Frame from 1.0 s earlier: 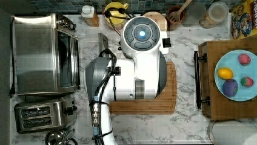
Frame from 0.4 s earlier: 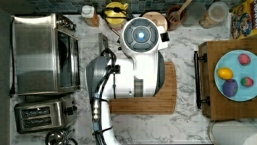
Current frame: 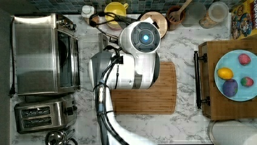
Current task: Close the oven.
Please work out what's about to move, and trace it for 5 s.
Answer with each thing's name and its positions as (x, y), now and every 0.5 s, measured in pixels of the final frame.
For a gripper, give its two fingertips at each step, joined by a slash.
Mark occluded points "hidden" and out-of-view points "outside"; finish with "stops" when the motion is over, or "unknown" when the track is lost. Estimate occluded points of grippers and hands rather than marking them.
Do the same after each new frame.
glass toaster oven door: (93, 62) (93, 62) (93, 62) (93, 62) (93, 62) (93, 62) (93, 62) (93, 62) (92, 62) (87, 61) (77, 61)
gripper: (127, 42)/(123, 41) (124, 54)/(121, 54) (120, 62)/(117, 62) (121, 62)/(118, 62) (115, 62)/(113, 62) (111, 62)/(108, 62) (111, 64)/(108, 64) (110, 64)/(108, 64) (109, 64)/(106, 64) (99, 60)/(95, 61) (81, 59)/(78, 60)

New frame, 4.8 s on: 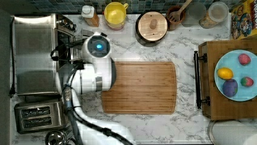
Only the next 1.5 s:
glass toaster oven door: (83, 61) (71, 61) (68, 61) (66, 61)
gripper: (90, 59)/(86, 60) (72, 61)/(69, 63) (61, 65)/(58, 67) (57, 67)/(53, 68)

